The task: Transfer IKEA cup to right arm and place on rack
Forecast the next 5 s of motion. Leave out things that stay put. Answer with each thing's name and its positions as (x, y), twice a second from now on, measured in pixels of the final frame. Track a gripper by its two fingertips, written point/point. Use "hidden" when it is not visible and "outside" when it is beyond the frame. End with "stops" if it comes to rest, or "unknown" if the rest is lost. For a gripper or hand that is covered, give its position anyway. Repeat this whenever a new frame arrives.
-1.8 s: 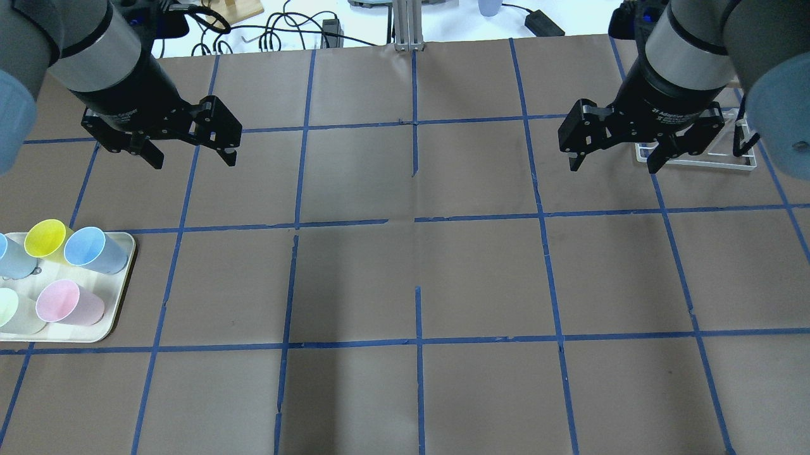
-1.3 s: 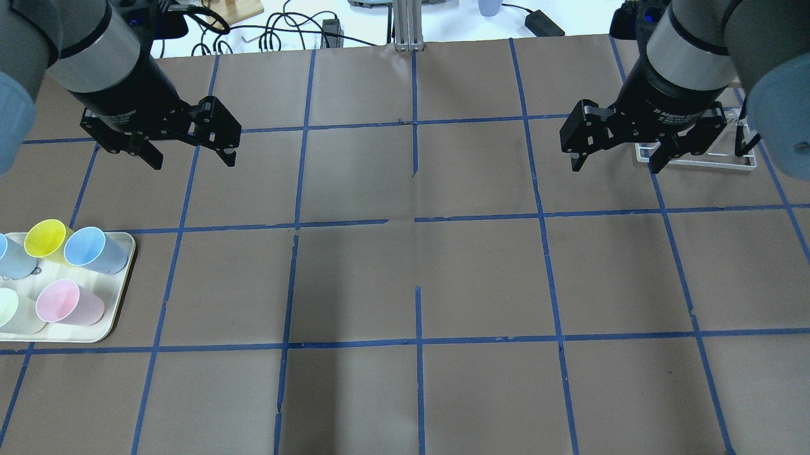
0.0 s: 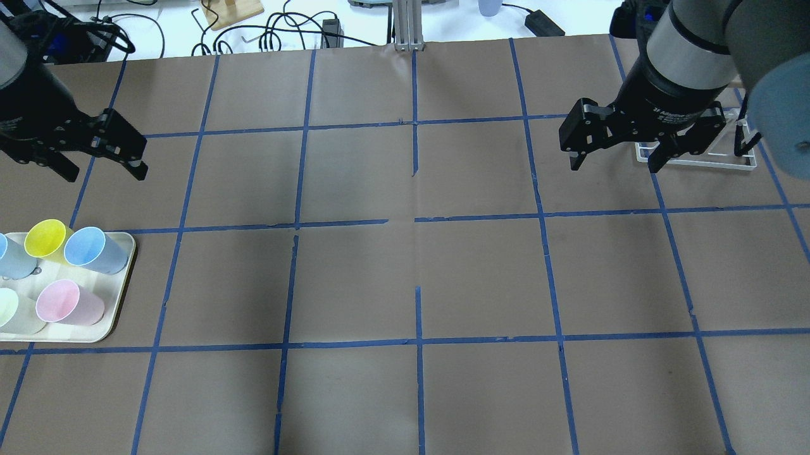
yellow plastic cup: (49, 241) (49, 241) (49, 241) (49, 241) (49, 241) (47, 241) (44, 241) (83, 207) (130, 166) (177, 124) (248, 94)
robot's left gripper: (77, 176)/(141, 175) (21, 180)/(66, 194) (8, 185)/(31, 214) (13, 200)/(28, 232) (23, 214)/(38, 243) (32, 222)/(44, 244) (37, 231)/(38, 233) (21, 205)/(22, 206) (52, 161)/(52, 161) (152, 127)/(152, 127) (255, 94)/(255, 93)
robot's right gripper: (576, 164)/(648, 167) (575, 166)/(646, 169) (526, 160)/(590, 172) (475, 140)/(532, 165) (456, 115)/(505, 155) (456, 106)/(497, 154) (446, 94)/(481, 146) (433, 83)/(458, 138) (450, 56)/(454, 120) (453, 70)/(453, 131) (449, 71)/(454, 124)

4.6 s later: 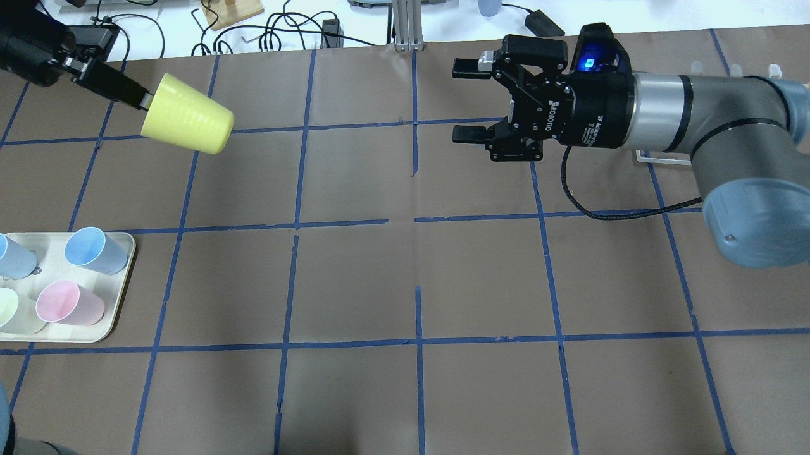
yellow plastic cup: (187, 115) (266, 88) (334, 68) (373, 69) (399, 84) (410, 88) (417, 89) (420, 89) (424, 82) (450, 57) (479, 53)
robot's left gripper: (177, 117)/(177, 117) (273, 89)/(273, 88) (326, 84)/(325, 83) (364, 85)/(363, 84) (389, 102)/(389, 101) (404, 109)/(403, 108) (409, 111)/(409, 110) (409, 110)/(409, 107) (397, 113)/(393, 81) (342, 106)/(330, 50) (317, 124)/(311, 68)
robot's right gripper: (452, 70)/(452, 130) (448, 71)/(454, 124) (449, 57)/(450, 120) (450, 43)/(446, 116) (444, 42)/(440, 116) (438, 43)/(436, 118) (431, 50)/(430, 115) (428, 54)/(427, 109) (432, 50)/(431, 104) (458, 17)/(451, 77) (489, 16)/(485, 73)

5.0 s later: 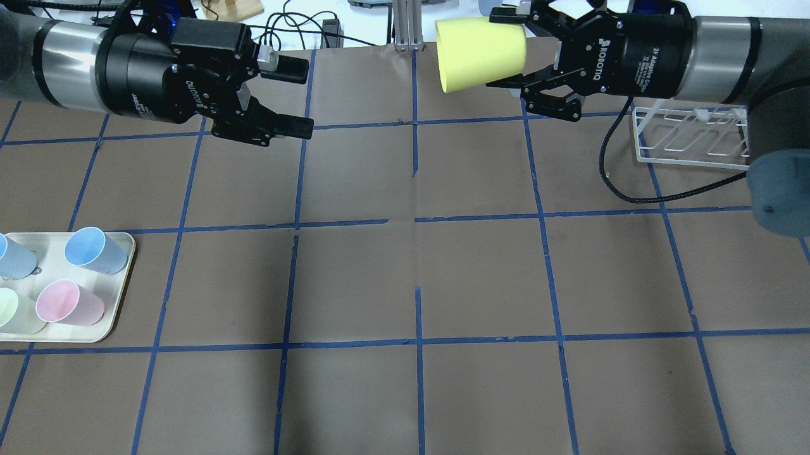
yellow plastic cup: (481, 54) (503, 105) (547, 153) (621, 162) (663, 147) (692, 125) (707, 105) (709, 101) (709, 105) (707, 111) (705, 117)
robot's left gripper: (314, 128)/(310, 76) (261, 161)/(290, 146) (261, 162)/(312, 165) (227, 149)/(291, 152) (195, 138)/(260, 138) (148, 134)/(217, 129) (161, 145)/(228, 137) (178, 153)/(243, 144) stops
robot's right gripper: (489, 19)/(486, 75) (505, 78)/(518, 121) (542, 130)/(568, 161) (603, 152)/(642, 166) (648, 132)/(691, 131) (676, 112)/(719, 107) (692, 91)/(734, 86) (693, 89)/(733, 84) (699, 93)/(739, 89) (694, 100)/(732, 96) (692, 107)/(729, 103)

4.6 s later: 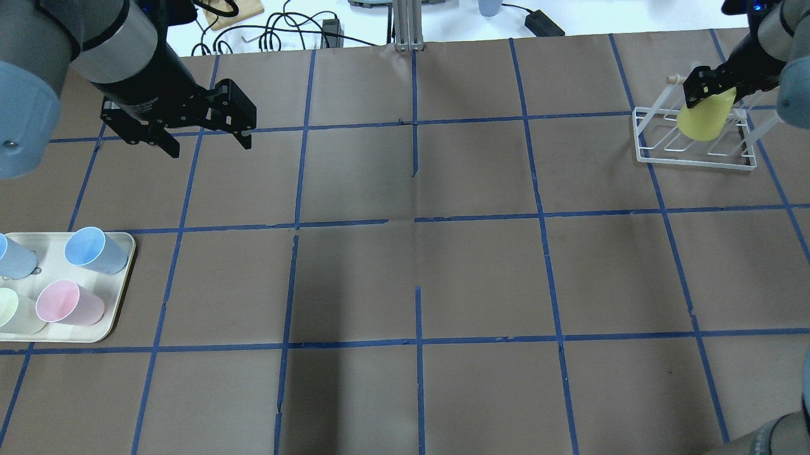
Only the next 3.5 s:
yellow plastic cup: (706, 112) (704, 119) (702, 125) (698, 129) (692, 131) stops
robot's left gripper: (180, 151)/(246, 143) (181, 152)/(246, 144) (177, 144)/(243, 135) (174, 129)/(240, 120) (173, 131)/(239, 122) (175, 134)/(241, 125) (174, 138)/(240, 131) (178, 146)/(242, 145)
robot's right gripper: (693, 101)/(730, 98) (693, 109)/(730, 105) (691, 113)/(727, 110) (685, 114)/(722, 112) (682, 109)/(733, 106) (700, 117)/(759, 116) (670, 141)/(737, 140) (592, 162)/(661, 159)

